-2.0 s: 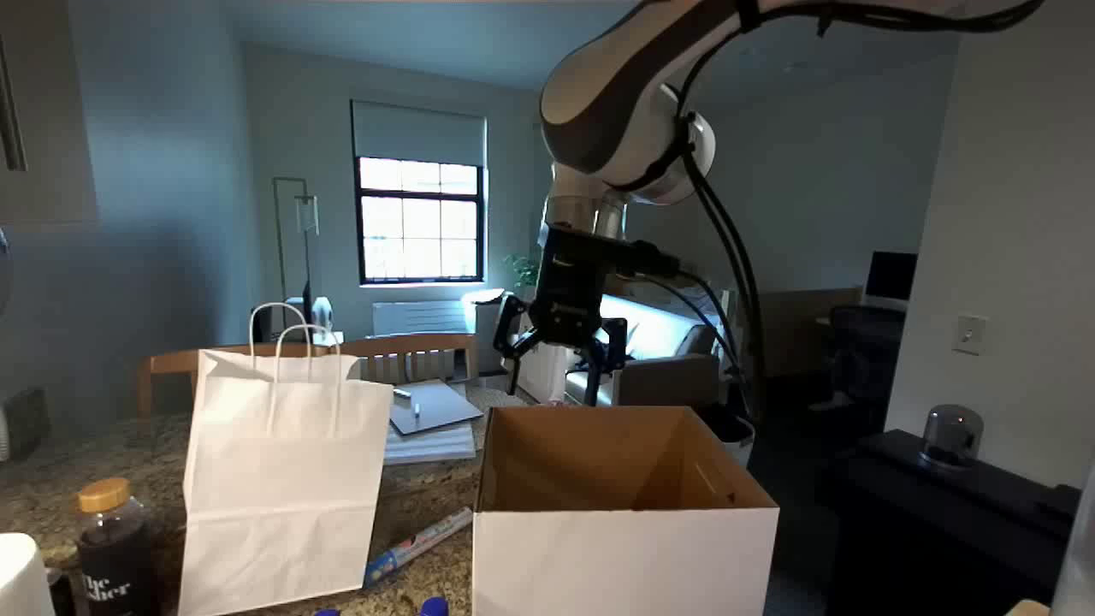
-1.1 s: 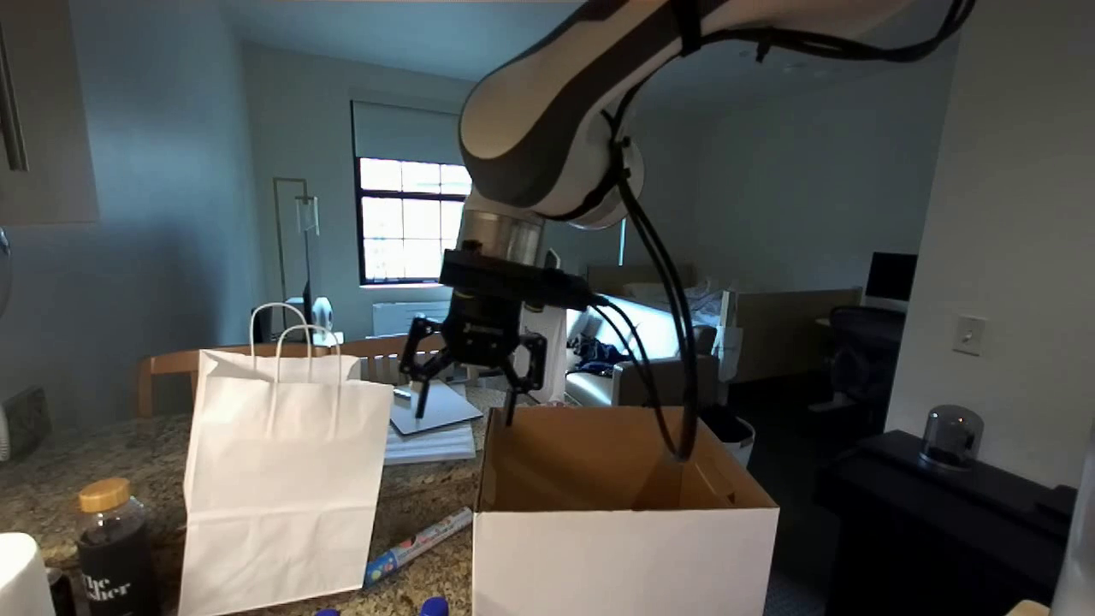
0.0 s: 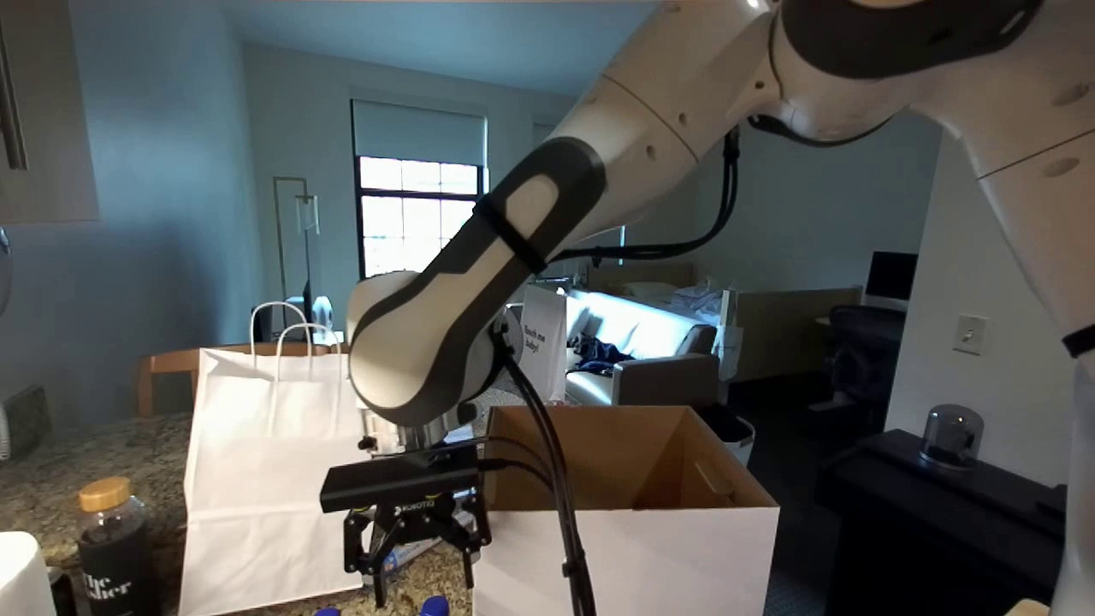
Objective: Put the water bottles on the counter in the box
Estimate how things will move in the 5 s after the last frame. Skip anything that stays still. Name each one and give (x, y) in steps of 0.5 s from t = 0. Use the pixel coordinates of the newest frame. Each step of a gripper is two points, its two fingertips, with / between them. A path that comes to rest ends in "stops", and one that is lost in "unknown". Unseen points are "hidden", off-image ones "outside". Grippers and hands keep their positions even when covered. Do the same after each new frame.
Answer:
clear water bottle with blue cap: (435, 609) (435, 609) (435, 609) (431, 608) (424, 606) (430, 577) (443, 413) (475, 419) (509, 452) (543, 485) (537, 524)
gripper: (468, 583)/(389, 600) (468, 608)/(392, 614) outside outside outside (441, 541)/(411, 541) (462, 367)/(431, 364) (530, 271)/(507, 264) (550, 362)/(529, 358) (555, 455)/(539, 446) (545, 501)/(532, 489)

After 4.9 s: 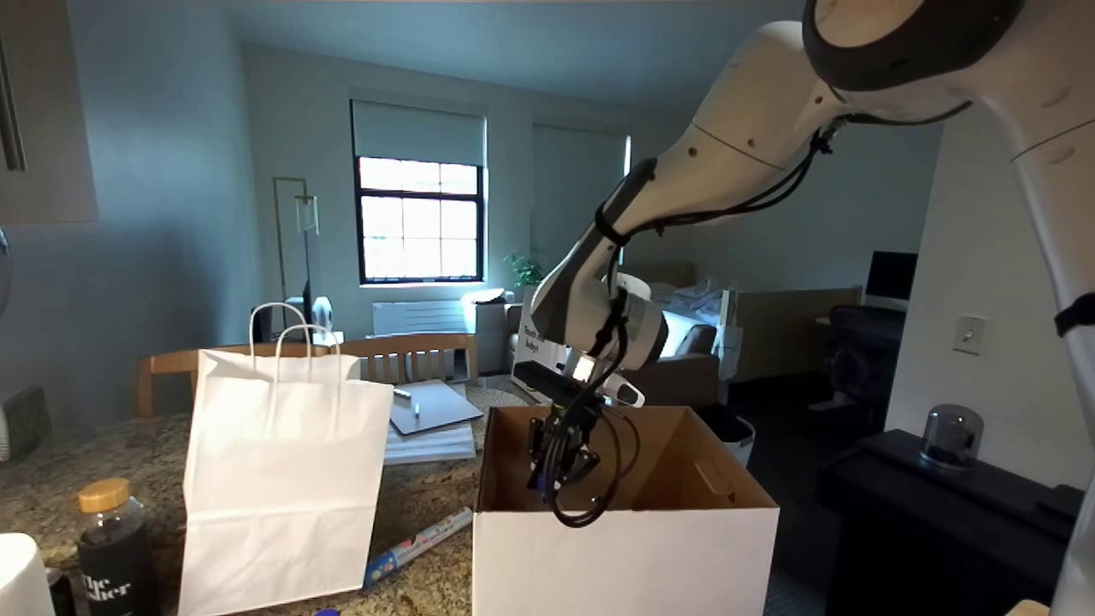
gripper: (547, 502)/(534, 490) (543, 501)/(529, 489) (544, 494)/(517, 470) (546, 450)/(500, 423) (506, 403)/(428, 395) (412, 490)/(307, 513) (380, 587)/outside (368, 568)/(282, 594) (367, 588)/(280, 614) (377, 611)/outside outside

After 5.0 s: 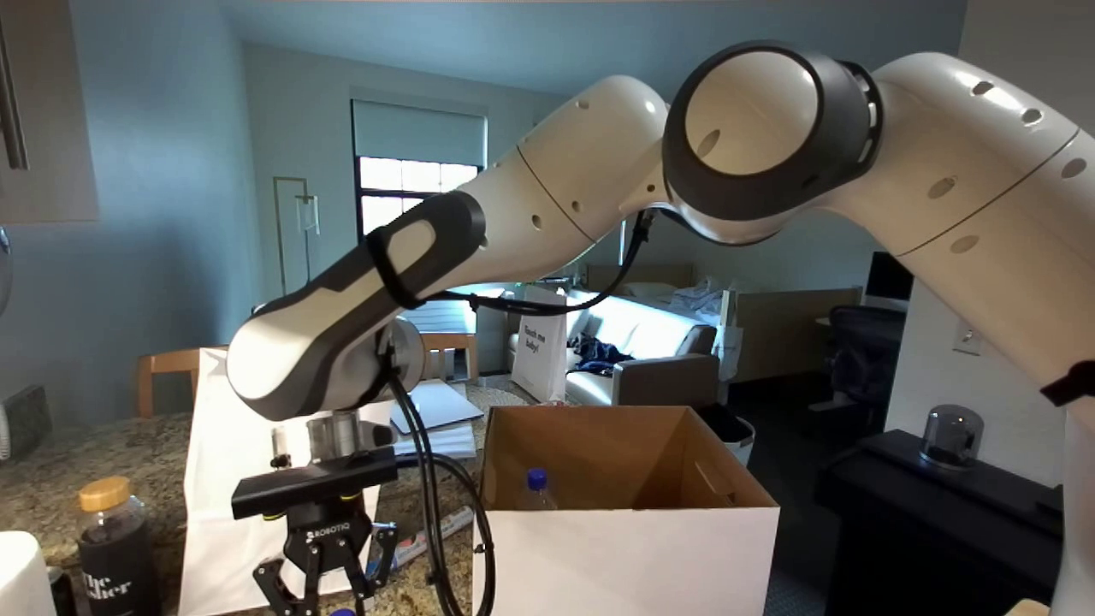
clear water bottle with blue cap: (340, 613) (342, 609) (356, 568) (407, 379) (513, 360) (559, 420) (561, 485) (553, 510) hidden hidden hidden
gripper: outside outside (375, 511)/(340, 516) (425, 334)/(397, 330) (542, 294)/(520, 290) (582, 398)/(559, 394) (579, 450)/(558, 443) (572, 511)/(552, 502) (555, 539)/(530, 527) (565, 501)/(517, 476) (561, 419)/(502, 397)

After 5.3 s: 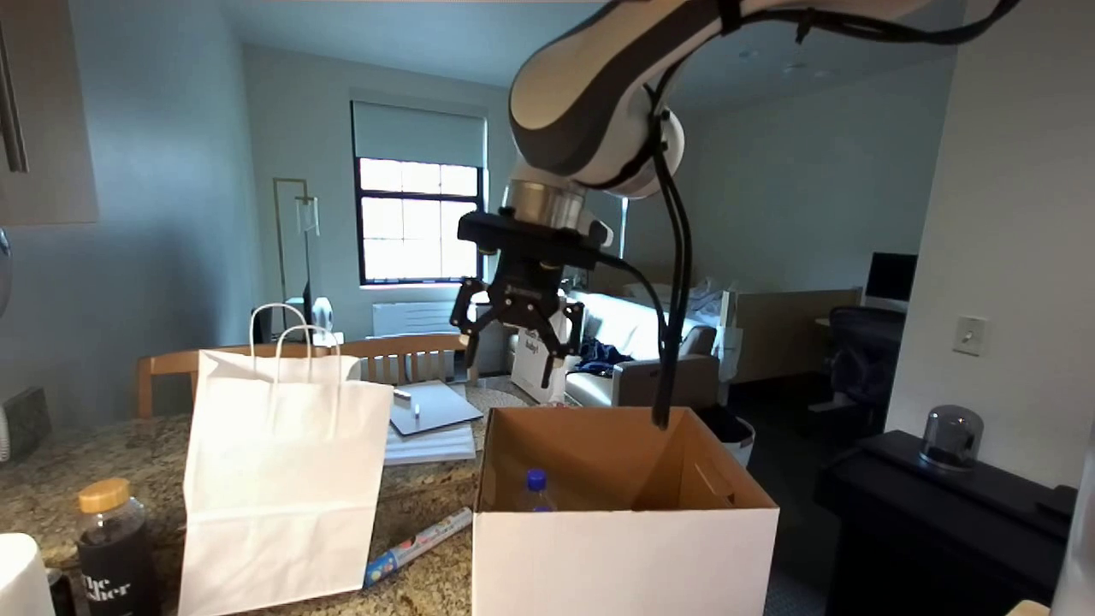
gripper: (542, 385)/(473, 367) (465, 429)/(371, 424) (356, 563)/(243, 594) outside outside outside outside outside outside outside (281, 598)/(241, 613)

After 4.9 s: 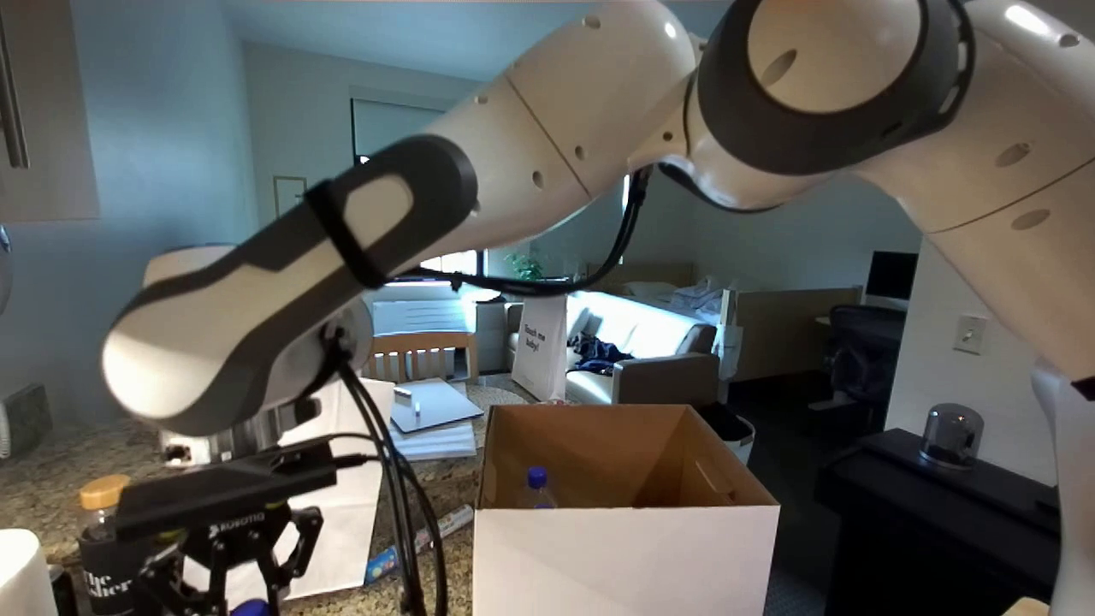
clear water bottle with blue cap: (252, 609) (311, 474) (433, 349) (568, 356) (598, 403) (602, 459) (606, 515) (594, 532) (595, 530) (598, 530) (598, 496)
gripper: outside (326, 415)/(292, 417) (453, 303)/(429, 299) (588, 306)/(567, 301) (674, 399)/(657, 390) (660, 471)/(650, 459) (632, 491)/(624, 478) (618, 511)/(609, 498) (617, 511)/(609, 498) (623, 514)/(615, 500) (627, 469)/(618, 455)

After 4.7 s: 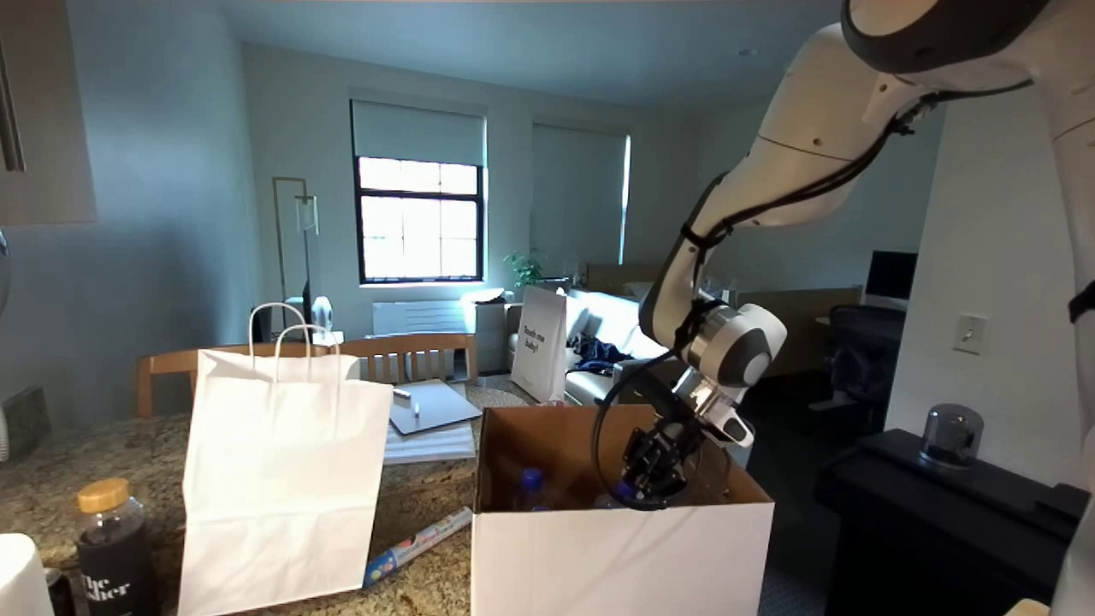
clear water bottle with blue cap: (600, 529) (597, 479) (603, 494) (608, 513) (614, 532) hidden hidden (590, 512) stops
gripper: (627, 510)/(618, 496) (624, 450)/(615, 436) (628, 492)/(615, 479) (640, 502)/(627, 489) (640, 501)/(623, 484) (643, 499)/(611, 467) (636, 492)/(603, 459) (634, 457)/(594, 423) (618, 381)/(553, 360) (488, 414)/(392, 404) (415, 593)/outside

